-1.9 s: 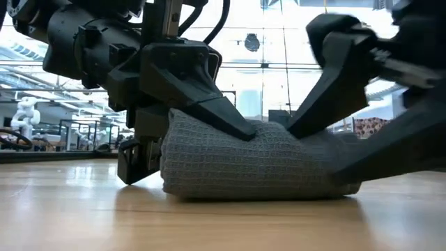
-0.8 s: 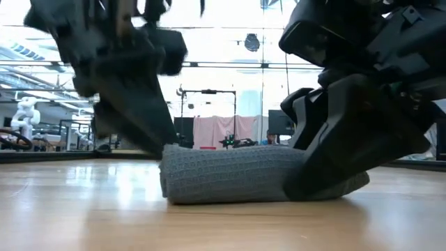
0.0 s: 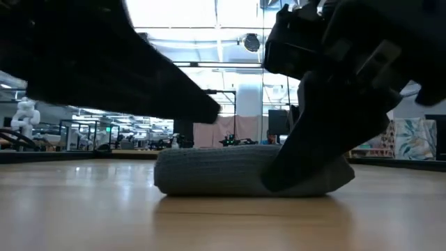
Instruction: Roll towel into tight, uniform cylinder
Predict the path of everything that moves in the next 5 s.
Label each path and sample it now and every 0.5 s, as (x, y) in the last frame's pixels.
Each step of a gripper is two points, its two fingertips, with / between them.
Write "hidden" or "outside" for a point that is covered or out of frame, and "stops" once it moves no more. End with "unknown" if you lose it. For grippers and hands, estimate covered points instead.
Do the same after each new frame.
rolled gray waffle towel: (254, 171) (256, 174) (263, 175) (268, 177) (274, 179) (283, 176) (294, 167) (295, 162) (294, 166) (281, 179) (269, 180)
robot's left gripper: (208, 112)/(218, 110) (195, 150)/(193, 157) (194, 168)/(195, 181) (197, 178)/(192, 197) (198, 205)/(197, 206) (188, 216)/(186, 207) (192, 210)/(194, 195) (204, 192)/(208, 172) (202, 195)/(207, 176) (197, 205)/(201, 185) (123, 83)/(93, 43)
robot's right gripper: (278, 203)/(276, 202) (278, 200)/(277, 203) (279, 194)/(277, 199) (285, 193)/(283, 199) (303, 193)/(292, 199) outside/(372, 99) outside/(417, 88) (438, 143)/(342, 116) (415, 167)/(353, 150) (375, 201)/(355, 196) (364, 217)/(357, 218)

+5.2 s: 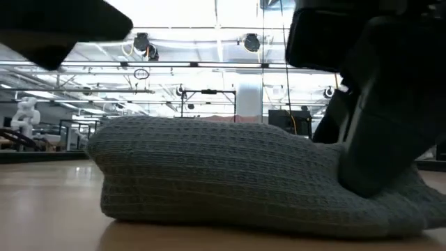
rolled gray waffle towel: (263, 180) (267, 185) (276, 186) (269, 184) (249, 183) (230, 181) (224, 186) (197, 178) (173, 172) (166, 175) (184, 176)
robot's left gripper: (133, 26)/outside (182, 113)/(132, 117) (187, 199)/(178, 223) (170, 222)/(168, 225) (151, 212)/(149, 210) (155, 219)/(155, 216) (156, 212)/(157, 208) (140, 84)/(127, 43) (102, 56)/(3, 4) (138, 127)/(62, 180) (128, 188)/(107, 208)
robot's right gripper: (350, 210)/(345, 213) (337, 196)/(333, 202) (348, 193)/(343, 201) (432, 81)/(355, 120) outside/(336, 86) (360, 175)/(293, 135) (329, 204)/(301, 184) (305, 213)/(301, 212) (286, 222)/(284, 225) (277, 220)/(277, 224) (273, 200)/(272, 209)

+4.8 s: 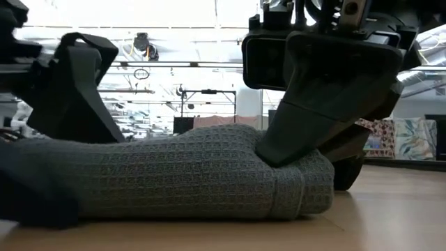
rolled gray waffle towel: (162, 177) (194, 167) (195, 167) (197, 169) (191, 170) (168, 163) (171, 162) (174, 162) (174, 162) (176, 165) (178, 168)
robot's left gripper: (137, 170)/(79, 219) (124, 194)/(119, 199) (98, 193)/(90, 195) (125, 213)/(120, 213) (119, 224)/(115, 225) (89, 199)/(60, 200) (84, 38)/outside (123, 104)/(49, 151) (131, 118)/(72, 169) (149, 168)/(101, 221) (131, 207)/(123, 216)
robot's right gripper: (277, 216)/(276, 222) (333, 135)/(303, 161) (381, 51)/(298, 60) (313, 173)/(270, 124) (254, 200)/(234, 167) (239, 210)/(237, 207) (233, 212)/(234, 213) (239, 222)/(240, 225) (243, 222)/(243, 228) (243, 220)/(244, 227) (298, 124)/(268, 160)

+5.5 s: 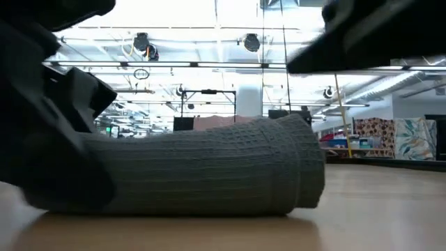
rolled gray waffle towel: (180, 170) (187, 175) (192, 178) (177, 174) (159, 167) (145, 158) (139, 158) (188, 162) (215, 164) (242, 166) (225, 169)
robot's left gripper: (116, 199)/(104, 204) (129, 201)/(117, 200) (137, 212)/(129, 210) (113, 215)/(88, 213) (111, 61)/(69, 24) (105, 109)/(31, 139) (126, 151)/(78, 196) (122, 193)/(117, 197) (155, 210)/(150, 209) (196, 194)/(196, 188) (184, 207)/(184, 203)
robot's right gripper: (351, 62)/(292, 75) (304, 160)/(264, 126) (271, 213)/(248, 178) (254, 194)/(251, 189) (235, 204)/(236, 206) (224, 213)/(228, 219) (230, 217)/(234, 226) (295, 186)/(283, 203) (443, 79)/(339, 84) (355, 184)/(305, 132) (295, 222)/(273, 186)

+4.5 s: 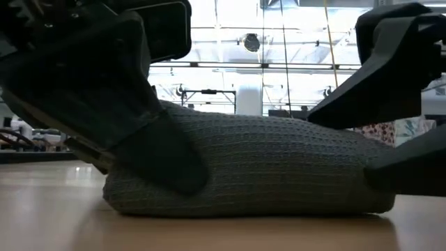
rolled gray waffle towel: (242, 166) (225, 169) (219, 168) (210, 167) (194, 171) (199, 174) (214, 168) (240, 169) (262, 171) (258, 169) (249, 167)
robot's left gripper: (196, 194)/(196, 188) (184, 207)/(184, 203) (126, 198)/(103, 186) (147, 57)/(93, 11) (139, 141)/(77, 170) (138, 185)/(113, 208) (116, 209)/(108, 214) (121, 209)/(113, 209) (189, 197)/(188, 192) (192, 197)/(191, 192) (156, 171)/(129, 158)
robot's right gripper: (355, 184)/(305, 132) (295, 222)/(273, 186) (287, 213)/(281, 205) (276, 228)/(273, 225) (266, 238)/(265, 240) (270, 243)/(268, 245) (433, 226)/(343, 216) outside/(347, 54) (340, 186)/(289, 130) (312, 201)/(292, 176) (297, 200)/(293, 197)

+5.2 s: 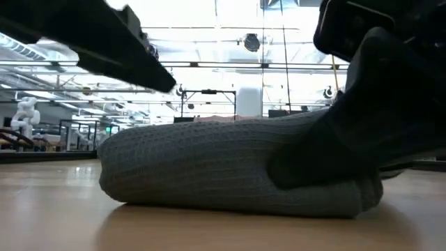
rolled gray waffle towel: (245, 166) (248, 167) (254, 167) (280, 165) (277, 170) (285, 169) (280, 169) (274, 170) (279, 167) stops
robot's left gripper: (172, 87)/(139, 57) (173, 106)/(132, 139) (190, 172)/(173, 191) (169, 208)/(159, 209) (179, 192)/(174, 185) (193, 185)/(190, 177) (206, 183)/(205, 175) (223, 182)/(222, 169) (211, 94)/(198, 71) (223, 124)/(210, 149) (225, 168)/(208, 200)
robot's right gripper: (288, 205)/(287, 206) (288, 206)/(289, 209) (283, 196)/(282, 200) (396, 159)/(337, 158) outside/(413, 62) outside/(340, 132) (361, 201)/(317, 153) (340, 206)/(328, 189) (338, 206)/(333, 197) (332, 201)/(331, 197) (331, 204)/(329, 200)

